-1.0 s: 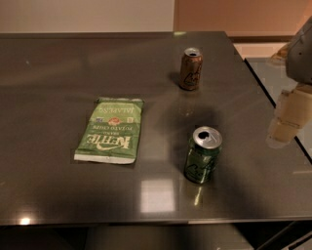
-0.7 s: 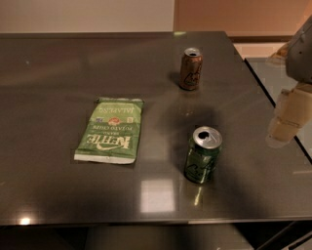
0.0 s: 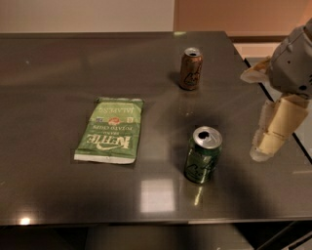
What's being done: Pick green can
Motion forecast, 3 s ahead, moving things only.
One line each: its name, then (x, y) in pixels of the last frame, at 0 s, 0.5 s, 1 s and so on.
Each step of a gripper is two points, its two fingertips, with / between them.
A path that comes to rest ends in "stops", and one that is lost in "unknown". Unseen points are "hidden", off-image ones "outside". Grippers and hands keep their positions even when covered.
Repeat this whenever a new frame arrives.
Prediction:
green soda can: (203, 155) (203, 155) (203, 155) (203, 155) (202, 156) (205, 152) (216, 134)
robot gripper: (243, 77)/(258, 157) (216, 91)/(234, 173) (206, 100)/(224, 181) (203, 109)/(217, 183) (198, 123)/(208, 173) (198, 124)/(205, 160) (207, 105)/(215, 141)

